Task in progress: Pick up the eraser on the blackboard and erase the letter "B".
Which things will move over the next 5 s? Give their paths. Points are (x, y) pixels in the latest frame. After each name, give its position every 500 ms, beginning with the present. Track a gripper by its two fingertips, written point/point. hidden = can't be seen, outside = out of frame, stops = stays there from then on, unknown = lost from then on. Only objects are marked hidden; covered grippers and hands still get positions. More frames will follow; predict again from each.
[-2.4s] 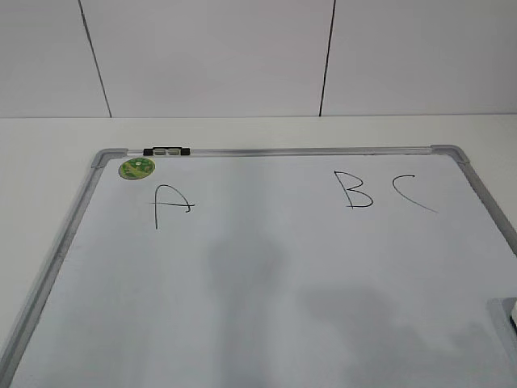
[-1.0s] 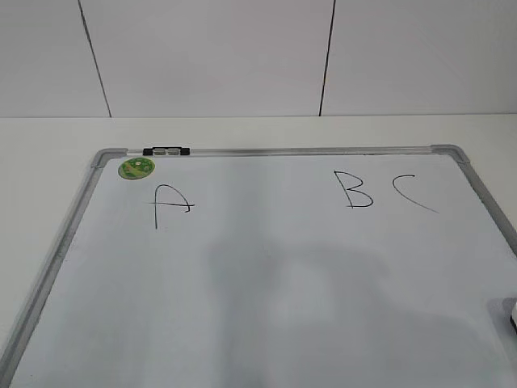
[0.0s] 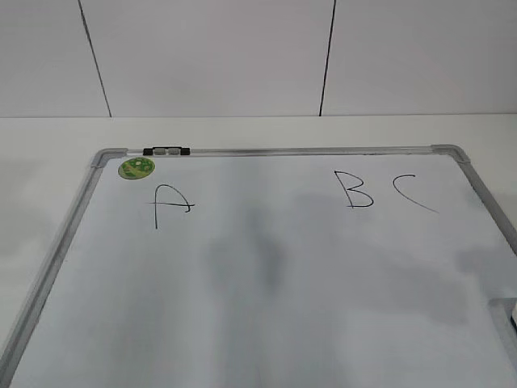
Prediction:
robot's left gripper: outside outside outside/(4, 233) (17, 235)/(39, 236) (27, 245)/(48, 246) (36, 253)/(47, 253) (43, 253)/(46, 253) stops

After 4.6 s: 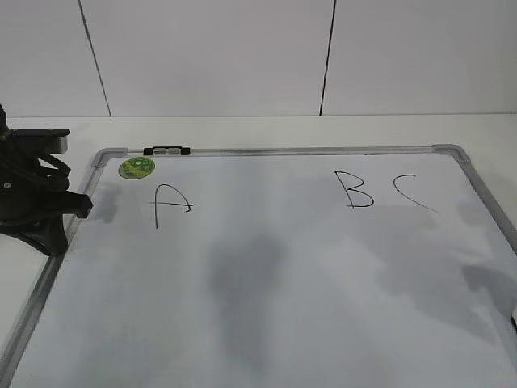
white board eraser: (515, 344) (515, 344) (515, 344) (515, 345) (515, 299) (514, 242) (430, 185) (381, 181) (371, 186) stops
robot's right gripper: outside outside outside outside outside (504, 237)/outside (396, 171)/(440, 171) (354, 175)/(391, 175) (345, 180)/(381, 180) (344, 180)/(381, 179) (338, 170)/(379, 170)

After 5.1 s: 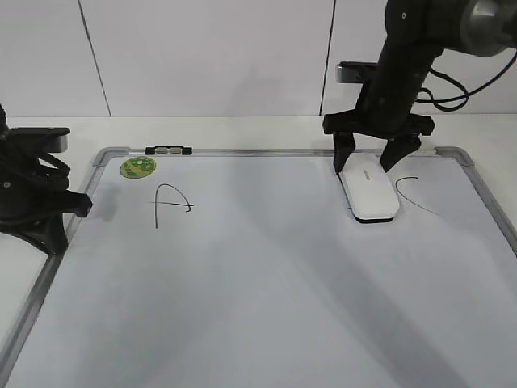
white board eraser: (368, 187) (368, 187) (368, 187) (368, 187) (368, 187) (368, 187) (370, 186) (373, 186) (367, 188) (330, 198) (365, 186)
robot's right gripper: (339, 169)/(380, 169) (345, 161)/(386, 161) (342, 171)/(384, 170) (346, 177)/(387, 175) (345, 183)/(386, 181) (344, 193)/(383, 190) (346, 192)/(382, 190) (356, 191)/(392, 189) (341, 194)/(377, 192) (298, 207)/(333, 202) (352, 190)/(388, 191)

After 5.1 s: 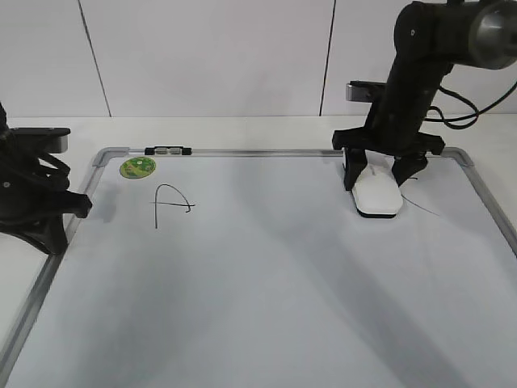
white board eraser: (373, 183) (334, 195) (333, 194) (367, 172) (395, 146) (451, 129) (515, 209) (509, 217) (502, 224) (496, 231) (498, 234)
robot's right gripper: (354, 189)/(390, 190) (299, 203)/(335, 201) (298, 203)/(334, 201) (351, 188)/(387, 190) (366, 143)/(404, 145) (419, 131)/(465, 130) (501, 219)/outside (486, 233)/outside (479, 245)/outside stops

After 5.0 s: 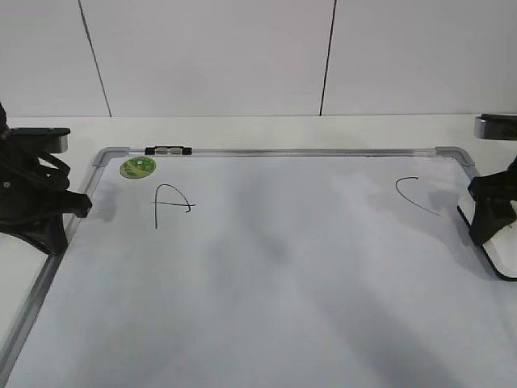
white board eraser: (498, 234) (498, 237) (495, 241) (493, 245) stops
robot's left gripper: (42, 253)/(46, 253) (42, 253)/(46, 253) (42, 253)/(46, 253) (42, 253)/(46, 253) (29, 251)/(53, 252) outside/(17, 222) outside outside stops
robot's right gripper: (481, 243)/outside (481, 247)/outside (481, 248)/outside (480, 178)/outside (500, 132)/outside outside outside outside stops

